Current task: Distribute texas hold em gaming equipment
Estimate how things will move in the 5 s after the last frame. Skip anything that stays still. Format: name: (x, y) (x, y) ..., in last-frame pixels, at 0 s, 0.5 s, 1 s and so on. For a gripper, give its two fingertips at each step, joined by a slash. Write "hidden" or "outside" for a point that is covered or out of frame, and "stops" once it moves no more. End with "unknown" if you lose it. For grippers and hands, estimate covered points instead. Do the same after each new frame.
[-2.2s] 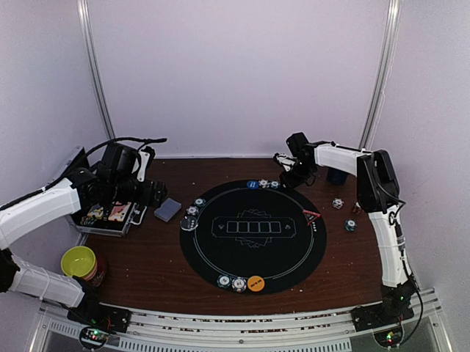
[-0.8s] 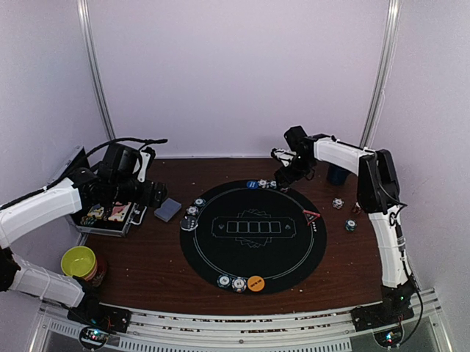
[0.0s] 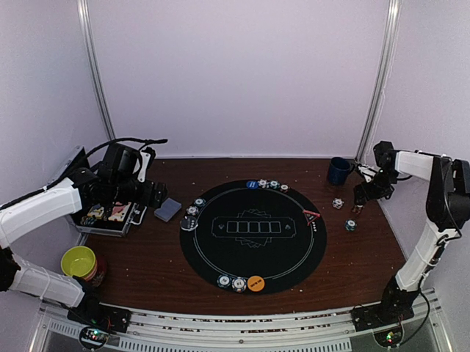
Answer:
left gripper: (159, 205)/(165, 194) (159, 205)/(165, 194) (159, 205)/(165, 194) (159, 205)/(165, 194) (159, 205)/(165, 194) (159, 205)/(165, 194) (159, 205)/(165, 194) (159, 205)/(165, 194) (158, 205)/(164, 194) (153, 202)/(159, 189) (151, 200)/(157, 187)
right gripper: (355, 199)/(360, 206) (357, 199)/(362, 205) (355, 204)/(360, 210) (353, 203)/(359, 211) (354, 203)/(360, 210) (355, 203)/(360, 210) (354, 203)/(359, 209) (336, 188)/(342, 194) (278, 189)/(286, 195) (226, 235)/(237, 241) (211, 258)/(223, 263)

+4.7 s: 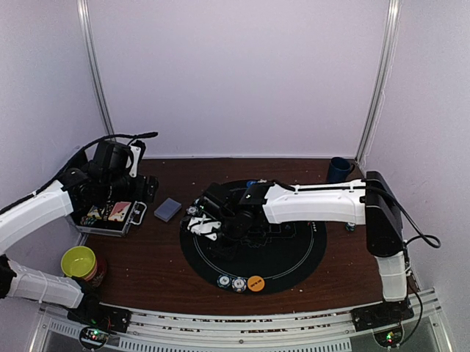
right gripper: (213, 252)/(225, 258) (210, 261)/(222, 266) (207, 269)/(219, 274) (207, 268)/(221, 273) (208, 265)/(224, 271) (208, 261)/(228, 268) (268, 210)/(285, 220) (283, 180)/(298, 192) (306, 172)/(317, 183) (333, 187)/(342, 196) (351, 199)/(358, 207)

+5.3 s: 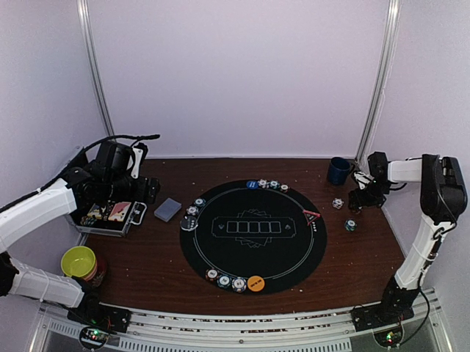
red and black chip stack: (357, 208) (357, 208) (357, 208) (357, 208) hidden hidden hidden hidden hidden (225, 219) (225, 219)
left gripper: (153, 202)/(159, 190) (153, 202)/(159, 190) (153, 202)/(159, 190) (153, 202)/(159, 190) (153, 202)/(158, 190) (147, 200)/(153, 187) (142, 198)/(148, 185) (138, 197)/(143, 184) (138, 195)/(143, 183) (152, 197)/(158, 185) (201, 194)/(209, 183)
right gripper: (350, 204)/(358, 213) (351, 204)/(358, 213) (352, 205)/(359, 213) (353, 205)/(359, 212) (353, 199)/(358, 205) (287, 187)/(294, 194) (236, 192)/(244, 199) (218, 212)/(228, 218) (219, 215)/(231, 222) (229, 204)/(244, 214) (293, 166)/(306, 174)

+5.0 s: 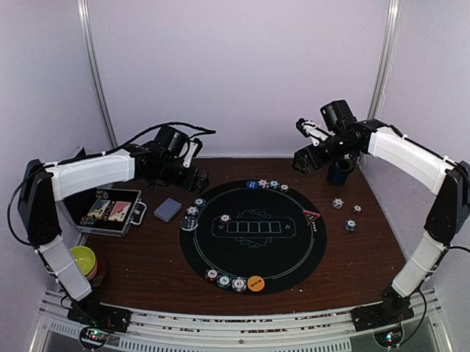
left gripper: (200, 193)/(208, 183) (221, 207)/(231, 196) (225, 221)/(238, 210) (222, 225)/(237, 215) (222, 223)/(235, 216) (222, 222)/(233, 216) (220, 217)/(229, 211) (213, 205)/(222, 199) (207, 199)/(216, 193) (205, 200)/(215, 194) (204, 193)/(214, 184)

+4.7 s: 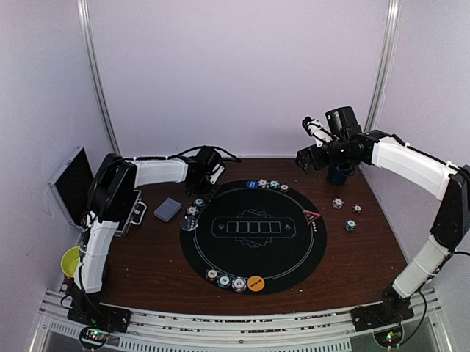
left gripper: (205, 200)/(215, 194) (203, 188)/(213, 177) (201, 175)/(211, 161) (174, 193)/(184, 182) (169, 203)/(181, 196) (165, 208)/(179, 206) (161, 207)/(179, 210) (159, 206)/(177, 212) stops
right gripper: (297, 163)/(307, 173) (296, 163)/(307, 173) (296, 163)/(306, 173) (295, 163)/(306, 173) (294, 164)/(305, 174) (293, 166)/(305, 175) (293, 166)/(305, 175) (293, 166)/(305, 175) (293, 166)/(305, 175) (292, 166)/(304, 176) (286, 168)/(299, 178)

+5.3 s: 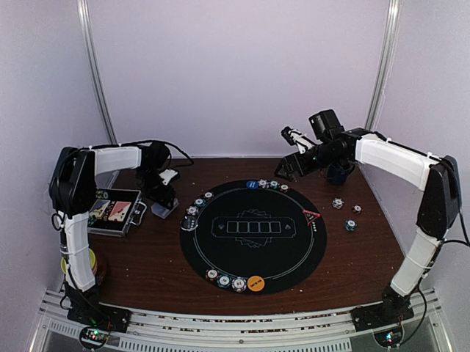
blue-backed card deck: (164, 207) (192, 207) (219, 207) (237, 209) (240, 212) (243, 215) (247, 216) (251, 209) (253, 204) (253, 202) (252, 206)
left gripper: (157, 202)/(172, 209) (184, 203)/(198, 210) (211, 205)/(225, 210) (229, 207)/(243, 212) (232, 211)/(246, 215) (235, 214)/(249, 219) (237, 216)/(249, 223) (238, 214)/(248, 222) (239, 213)/(249, 220) (240, 210)/(250, 219) (239, 209)/(249, 219)
right gripper: (275, 174)/(291, 181) (268, 178)/(280, 185) (261, 182)/(270, 190) (257, 187)/(262, 194) (256, 193)/(261, 200) (255, 199)/(260, 206) (253, 203)/(259, 210) (252, 201)/(257, 206) (252, 199)/(256, 202) (253, 194)/(257, 198) (253, 202)/(256, 205)

